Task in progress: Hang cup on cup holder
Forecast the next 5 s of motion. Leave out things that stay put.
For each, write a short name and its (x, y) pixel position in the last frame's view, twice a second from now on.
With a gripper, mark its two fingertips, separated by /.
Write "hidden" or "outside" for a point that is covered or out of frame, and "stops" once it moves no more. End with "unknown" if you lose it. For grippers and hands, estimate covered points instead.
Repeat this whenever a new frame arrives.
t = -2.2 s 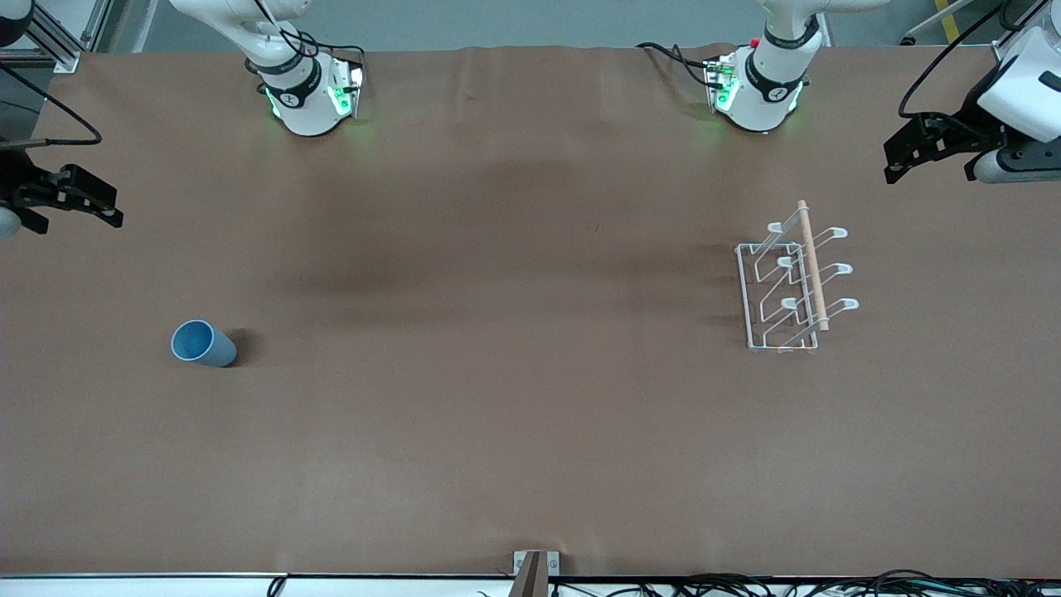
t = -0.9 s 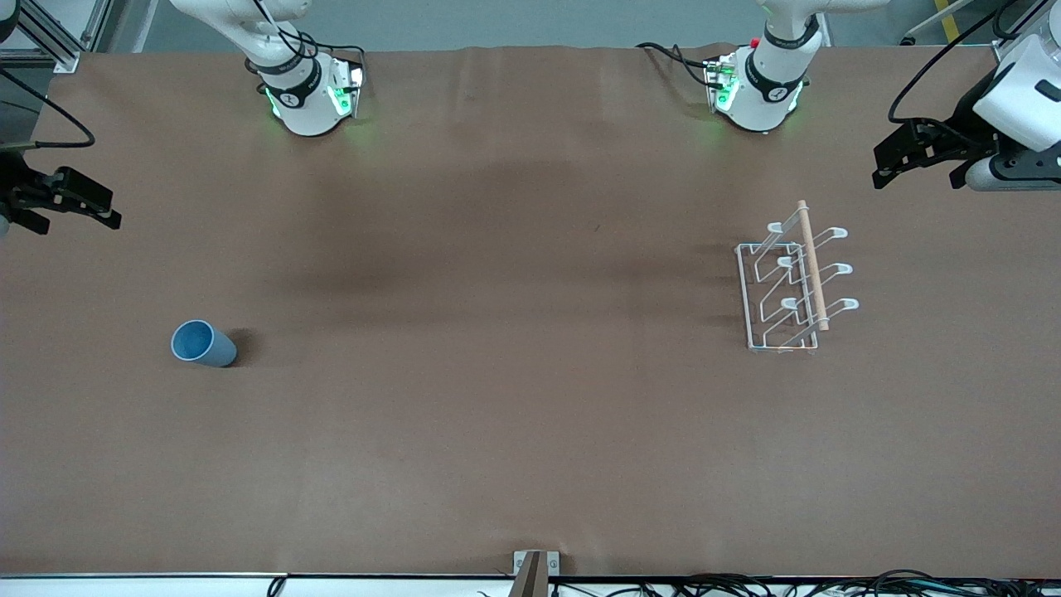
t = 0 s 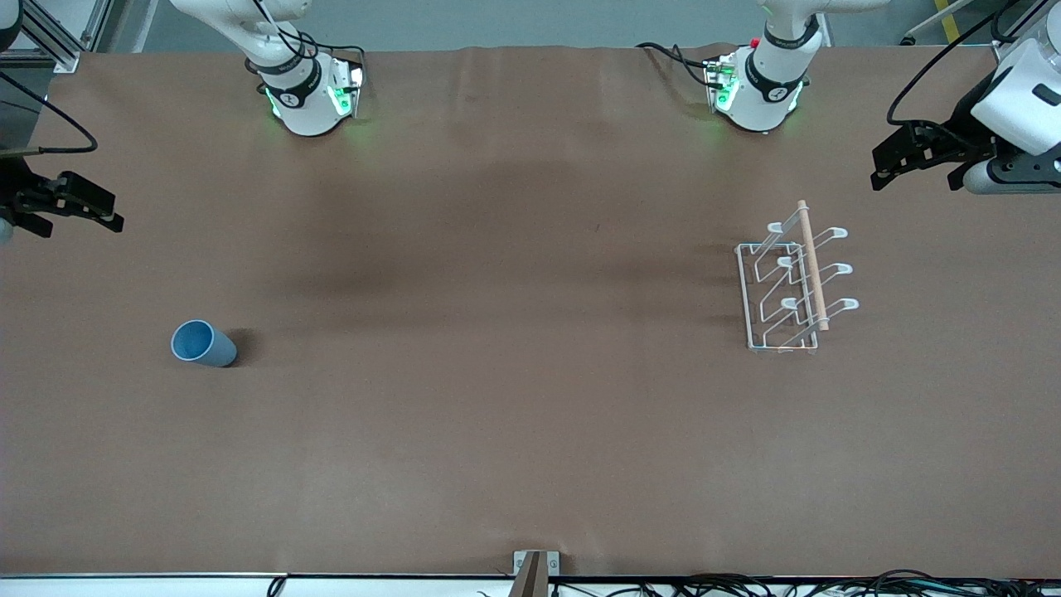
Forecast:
blue cup: (204, 343) (204, 343) (204, 343) (204, 343) (205, 345) (208, 345) (212, 345) (285, 296) (366, 267) (420, 241) (444, 231)
robot's left gripper: (877, 184)/(947, 184) (876, 185)/(947, 184) (877, 186)/(948, 185) (877, 186)/(948, 185) (876, 186)/(946, 185) (876, 186)/(947, 185) (876, 186)/(947, 185) (855, 189)/(925, 191) (728, 173)/(795, 193) (592, 148)/(651, 183) (512, 156)/(563, 196)
robot's right gripper: (53, 231)/(118, 226) (54, 234)/(120, 229) (75, 298)/(130, 299) (136, 338)/(182, 337) (150, 341)/(193, 338) (176, 348)/(194, 346) (188, 347)/(190, 346) (264, 300)/(265, 300) (356, 271)/(357, 270) (410, 246)/(411, 245) (448, 238)/(449, 237)

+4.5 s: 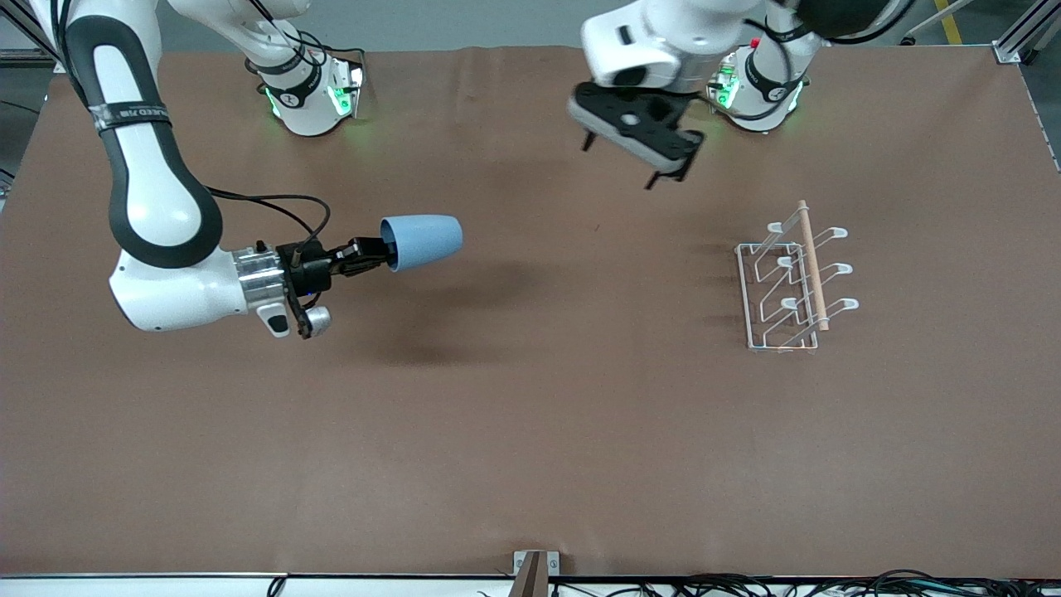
blue cup: (421, 240) (444, 231) (467, 221) (472, 216) (474, 214) (486, 216) (500, 219) (533, 224) (605, 236) (678, 247) (751, 255)
robot's left gripper: (591, 148)/(649, 183) (511, 156)/(563, 197) (471, 186)/(516, 226) (466, 192)/(508, 233) (460, 188)/(499, 229) (463, 190)/(497, 233) (466, 197)/(494, 233) (524, 202)/(552, 235) (575, 199)/(606, 229) (646, 230)/(677, 264) (749, 239)/(773, 277)
robot's right gripper: (410, 246)/(411, 245) (448, 238)/(449, 237) (466, 230)/(466, 229) (468, 222)/(468, 221) (471, 217)/(472, 216) (471, 216)/(472, 216) (472, 218)/(472, 217) (462, 229)/(469, 218) (391, 284)/(411, 269) (282, 310)/(310, 295) (170, 319)/(218, 302)

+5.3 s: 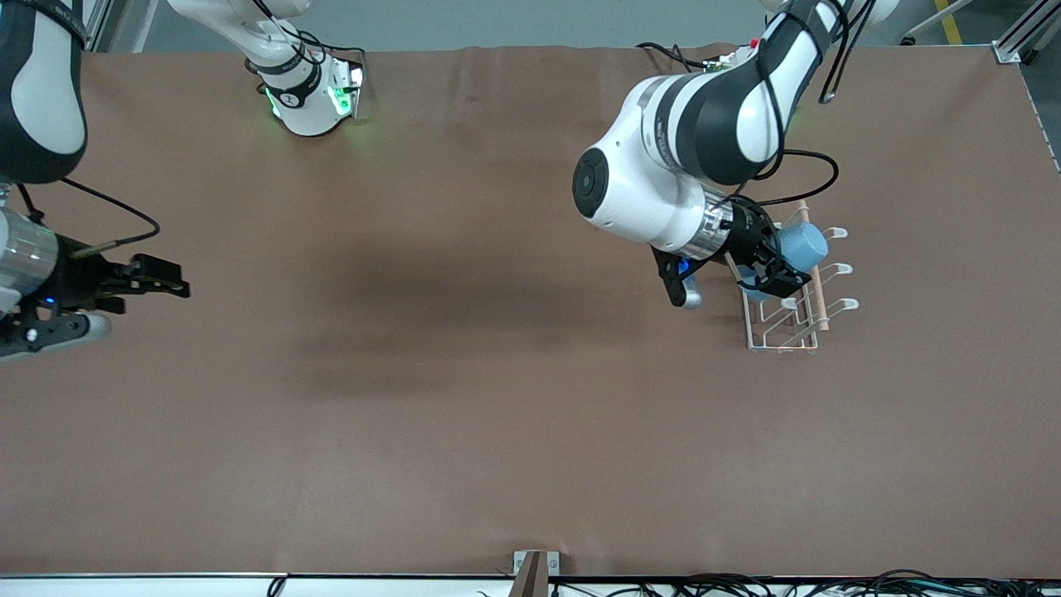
blue cup: (789, 257) (815, 254) (814, 277) (808, 289) (801, 294) (773, 310) (769, 315) hidden hidden (769, 315) (769, 315)
robot's left gripper: (783, 241)/(805, 280) (809, 239)/(829, 279) (816, 262)/(831, 302) (811, 273)/(824, 311) (809, 281)/(824, 316) (797, 280)/(816, 320) (774, 271)/(814, 298) (802, 270)/(871, 280) (896, 245)/(980, 245) (950, 208)/(1032, 206) (894, 182)/(970, 186)
robot's right gripper: (125, 306)/(184, 291) (61, 289)/(130, 274) (41, 275)/(112, 263) (25, 257)/(98, 253) (47, 238)/(116, 236) stops

